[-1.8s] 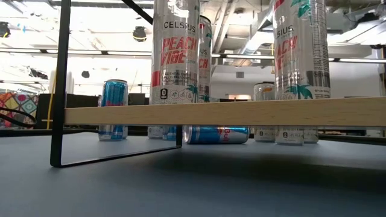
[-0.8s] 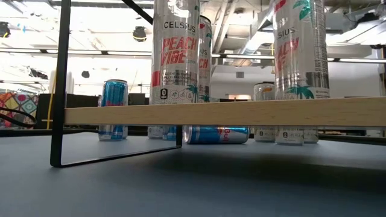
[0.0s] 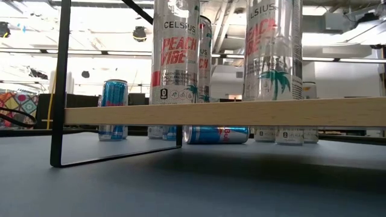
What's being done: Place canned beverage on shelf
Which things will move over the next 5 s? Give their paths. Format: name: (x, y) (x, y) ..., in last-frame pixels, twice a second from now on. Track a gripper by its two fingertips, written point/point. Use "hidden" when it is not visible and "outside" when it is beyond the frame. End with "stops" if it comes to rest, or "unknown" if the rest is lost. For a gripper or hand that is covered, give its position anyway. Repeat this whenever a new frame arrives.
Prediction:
Celsius Peach Vibe can: (274, 42) (277, 37) (272, 36) (262, 36) (249, 36) (236, 36) (225, 37) stops

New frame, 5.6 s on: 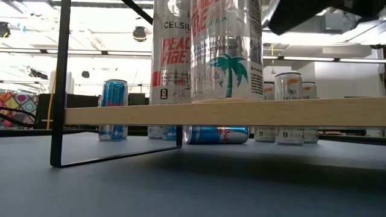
Celsius Peach Vibe can: (226, 37) (218, 37) (204, 38) (204, 38) (201, 38) (191, 39) (181, 39) (179, 39) (168, 40) (165, 40) (159, 41)
right gripper: (271, 30)/(276, 33) (245, 31)/(250, 34) (233, 39)/(238, 41) (240, 17)/(245, 21) (238, 31)/(244, 36) (227, 35)/(232, 39) (216, 39)/(221, 43) (221, 17)/(226, 23) (200, 19)/(206, 24) (189, 15)/(195, 21) (179, 12)/(185, 18)

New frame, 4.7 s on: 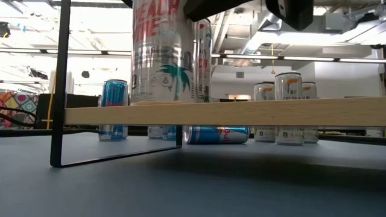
Celsius Peach Vibe can: (164, 40) (155, 41) (154, 41) (147, 41) (141, 42) (141, 42) (140, 42) (140, 42) (139, 42) (137, 42) (133, 42)
right gripper: (186, 13)/(192, 19) (174, 12)/(180, 18) (177, 7)/(183, 13) (173, 13)/(179, 19) (181, 29)/(187, 34) (205, 50)/(211, 54) (208, 66)/(212, 69) (204, 68)/(208, 71) (199, 71)/(204, 74) (198, 69)/(203, 72) (199, 63)/(204, 67)

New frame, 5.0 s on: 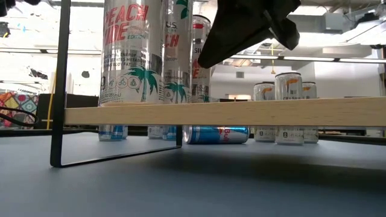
left gripper: outside (83, 4)/(83, 3) (84, 16)/(84, 14) (89, 19)/(89, 17) (89, 19)/(89, 17) (89, 19)/(89, 17) (90, 11)/(90, 9) stops
right gripper: (199, 63)/(204, 67) (185, 40)/(190, 43) (218, 42)/(223, 46) (218, 65)/(221, 68) (218, 66)/(223, 69) (256, 41)/(261, 44) (261, 11)/(265, 13) (248, 23)/(252, 26) (230, 47)/(233, 50) (213, 70)/(215, 73) (209, 73)/(212, 76)

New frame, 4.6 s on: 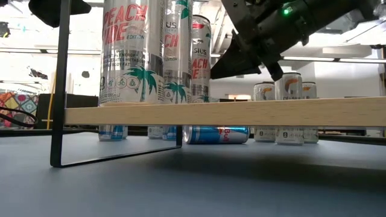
Celsius Tropical Vibe can: (289, 109) (289, 109) (289, 109) (289, 109) (289, 109) (289, 109) (289, 109) (285, 99) (279, 82) (247, 40) (232, 27)
left gripper: (90, 9)/(90, 7) (90, 9)/(90, 7) (90, 8)/(90, 6) (90, 5)/(90, 4) (89, 1)/(89, 1) stops
right gripper: (209, 75)/(212, 78) (209, 72)/(212, 76) (222, 70)/(225, 73) (254, 66)/(257, 68) (286, 62)/(288, 62) (293, 66)/(295, 65) (290, 81)/(292, 80) (286, 79)/(289, 78) (280, 61)/(284, 61) outside outside

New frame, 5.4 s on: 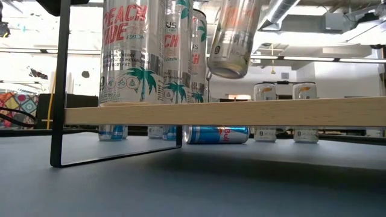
Celsius Tropical Vibe can: (236, 30) (245, 45) (256, 53) (254, 52) (249, 50) (243, 48) (240, 48) (242, 50) stops
right gripper: outside outside (255, 17)/(258, 20) (252, 16)/(256, 20) (248, 12)/(252, 16) (243, 10)/(247, 15) (239, 9)/(244, 13) outside outside outside (280, 43)/(284, 46)

